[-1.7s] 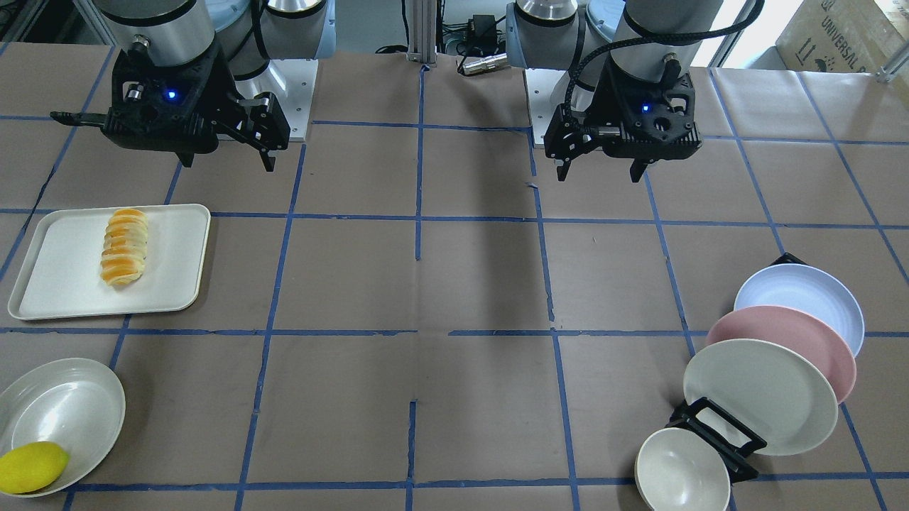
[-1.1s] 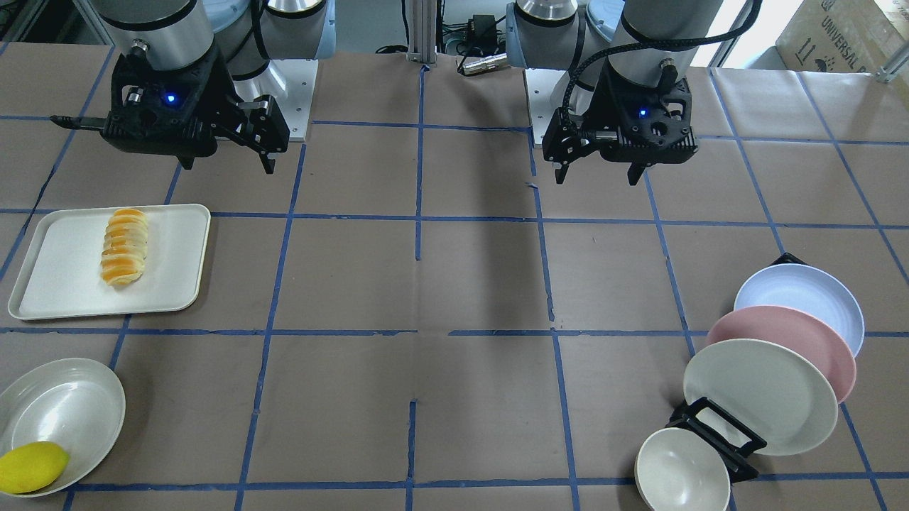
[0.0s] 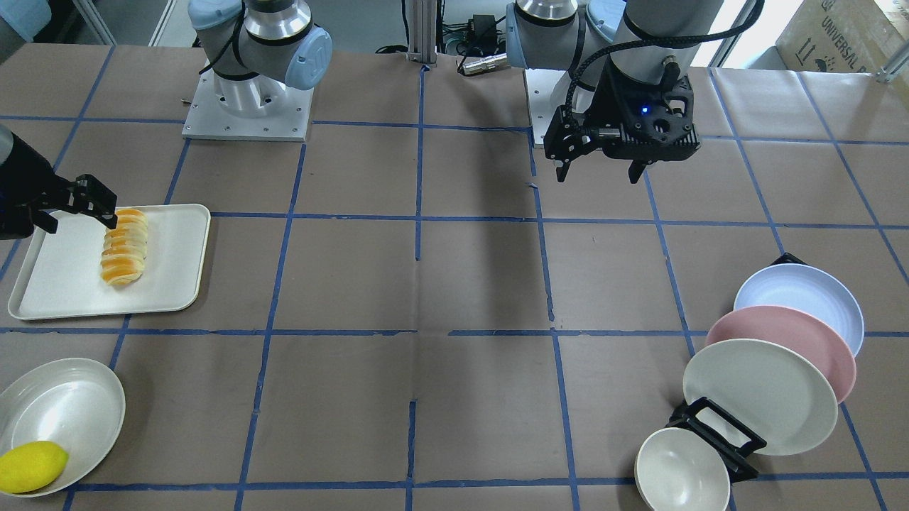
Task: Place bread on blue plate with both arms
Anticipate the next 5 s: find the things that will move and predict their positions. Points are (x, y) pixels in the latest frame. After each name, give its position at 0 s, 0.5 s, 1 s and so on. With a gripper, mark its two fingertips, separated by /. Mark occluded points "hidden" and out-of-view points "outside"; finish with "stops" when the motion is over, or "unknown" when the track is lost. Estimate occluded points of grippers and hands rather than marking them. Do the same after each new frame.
bread roll: (125, 246) (125, 246) (125, 246) (125, 246) (125, 246) (110, 244) (90, 243) (70, 238) (51, 220) (33, 203) (88, 193)
robot's left gripper: (629, 180)/(563, 179) (686, 197)/(623, 194) (807, 200)/(747, 192) (880, 190)/(819, 182) (893, 199)/(840, 189) (908, 236)/(859, 225) (892, 319)/(845, 303) (891, 348)/(845, 331) (881, 355)/(836, 336) (874, 355)/(832, 337) (859, 344)/(827, 330)
robot's right gripper: (114, 224)/(59, 228) (129, 236)/(80, 243) (145, 240)/(100, 249) (145, 240)/(101, 249) (148, 241)/(108, 249) (136, 245)/(127, 247) (123, 247)/(118, 248) (70, 238)/(64, 239) outside (32, 203)/(24, 203) (112, 196)/(104, 196)

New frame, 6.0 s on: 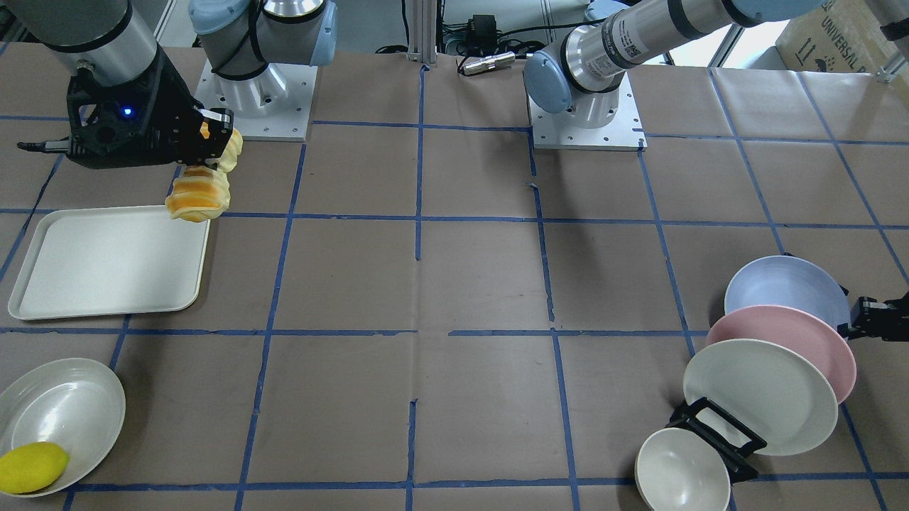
bread roll: (206, 176) (207, 174) (207, 173) (207, 173) (207, 173) (207, 173) (207, 174) (208, 176) (211, 179) (253, 210) (294, 241)
blue plate: (787, 302) (804, 285) (802, 257) (753, 205) (672, 176) (531, 203) (454, 256) (413, 293) (412, 312) stops
robot's left gripper: (843, 334)/(839, 332) (850, 326)/(847, 325) (886, 271)/(884, 270) (887, 190)/(885, 189) (746, 196)/(743, 194) (586, 234)/(583, 232) (495, 285)/(492, 283) (458, 325)/(455, 324) (461, 352)/(444, 342) (542, 326)/(485, 299) (653, 218)/(581, 204)
robot's right gripper: (213, 172)/(206, 173) (215, 170)/(208, 171) (216, 169)/(209, 169) (216, 169)/(209, 169) (217, 169)/(210, 170) (217, 170)/(210, 170) (217, 170)/(210, 170) (217, 172)/(210, 172) (218, 172)/(210, 173) (235, 186)/(228, 187) (295, 229)/(289, 230)

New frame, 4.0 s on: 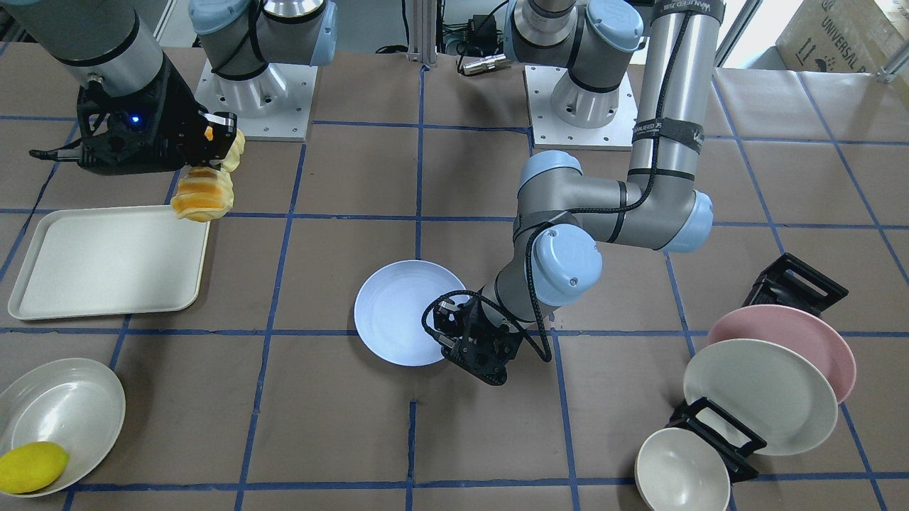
bread roll: (209, 177) (250, 208) (291, 239) (331, 262) (371, 282) (394, 293) (397, 295) (404, 294) (411, 292) stops
robot's left gripper: (459, 350)/(445, 342) (536, 331)/(480, 304) (649, 224)/(577, 208) (658, 169)/(588, 165) (650, 171)/(581, 168) stops
robot's right gripper: (217, 172)/(210, 173) (232, 184)/(225, 185) (291, 227)/(285, 227) (345, 263)/(339, 263) (387, 279)/(381, 279) (403, 286)/(398, 286) (405, 287)/(400, 287) (411, 285)/(392, 285) (423, 283)/(376, 282) (414, 290)/(360, 289) (327, 299)/(266, 295)

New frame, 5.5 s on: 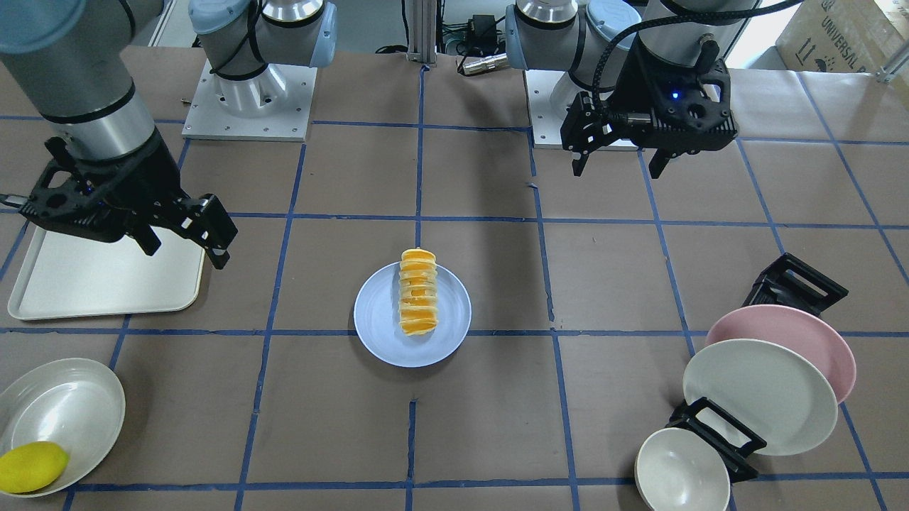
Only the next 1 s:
robot's right gripper: (226, 263)/(163, 251) (233, 179)/(167, 171) (275, 156)/(209, 152)

